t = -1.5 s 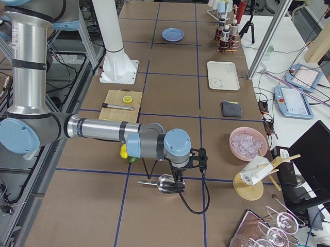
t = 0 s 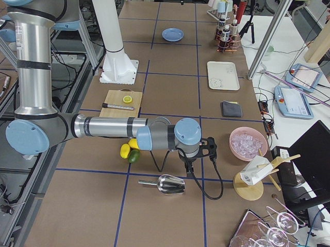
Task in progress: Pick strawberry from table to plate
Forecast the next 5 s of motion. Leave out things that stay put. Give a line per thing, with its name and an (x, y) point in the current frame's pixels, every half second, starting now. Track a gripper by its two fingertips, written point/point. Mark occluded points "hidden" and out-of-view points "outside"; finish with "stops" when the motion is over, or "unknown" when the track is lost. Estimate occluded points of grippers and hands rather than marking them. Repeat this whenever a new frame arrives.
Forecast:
blue plate: (173, 34) (173, 34) (173, 34) (173, 34) (173, 34) (173, 34) (171, 34) (170, 33) (175, 40) (179, 48) (183, 56)
robot's left gripper: (181, 2)/(181, 6) (174, 12)/(174, 15) (173, 20)/(173, 23) (173, 28)/(173, 31) (173, 30)/(173, 32) (172, 30)/(172, 32) (172, 31)/(172, 32) (169, 28)/(169, 28) (176, 25)/(176, 25) (184, 32)/(184, 32) (177, 52)/(177, 52)
robot's right gripper: (188, 154)/(189, 173) (188, 153)/(190, 172) (188, 152)/(190, 171) (188, 149)/(189, 168) (188, 148)/(190, 166) (188, 147)/(189, 165) (188, 147)/(189, 165) (187, 147)/(189, 166) (189, 146)/(190, 165) (190, 143)/(190, 162) (191, 131)/(190, 148)

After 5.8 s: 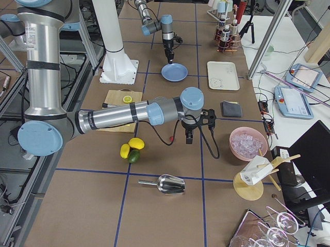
small red strawberry: (172, 139) (172, 139) (172, 139) (172, 139) (172, 139) (172, 139) (173, 135) (174, 131) (174, 125) (175, 100) (175, 74)
robot's left gripper: (168, 64)/(169, 65) (175, 50)/(178, 53) (184, 39)/(187, 42) (185, 37)/(189, 41) (185, 37)/(189, 41) (185, 37)/(189, 40) (185, 37)/(189, 40) (185, 37)/(189, 40) (190, 31)/(193, 34) (195, 21)/(196, 26) (195, 10)/(195, 16)
robot's right gripper: (189, 124)/(189, 140) (185, 121)/(185, 135) (177, 127)/(177, 141) (173, 127)/(173, 139) (174, 130)/(174, 140) (173, 131)/(173, 142) (172, 133)/(172, 144) (172, 136)/(172, 140) (176, 121)/(176, 126) (181, 89)/(181, 93) (175, 68)/(175, 72)

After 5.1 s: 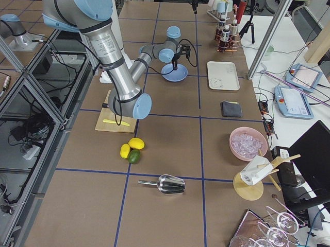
robot's left gripper: (195, 8)/(194, 15) (195, 7)/(193, 14) (194, 7)/(193, 14) (195, 7)/(193, 14) (195, 7)/(193, 14) (194, 7)/(193, 13) (194, 2)/(192, 8) outside outside outside outside
robot's right gripper: (175, 67)/(175, 70) (175, 67)/(175, 70) (175, 71)/(175, 74) (175, 72)/(175, 75) (175, 67)/(175, 74) (178, 63)/(178, 71) (186, 80)/(189, 90) (185, 119)/(189, 133) (176, 150)/(179, 169) (179, 155)/(183, 173) (176, 159)/(179, 178)

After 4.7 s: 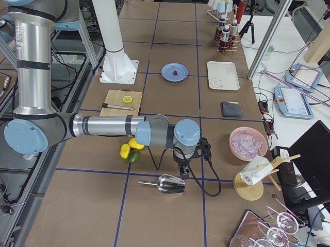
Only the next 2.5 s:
robot's right gripper: (178, 156)/(182, 175) (175, 160)/(178, 179) stops

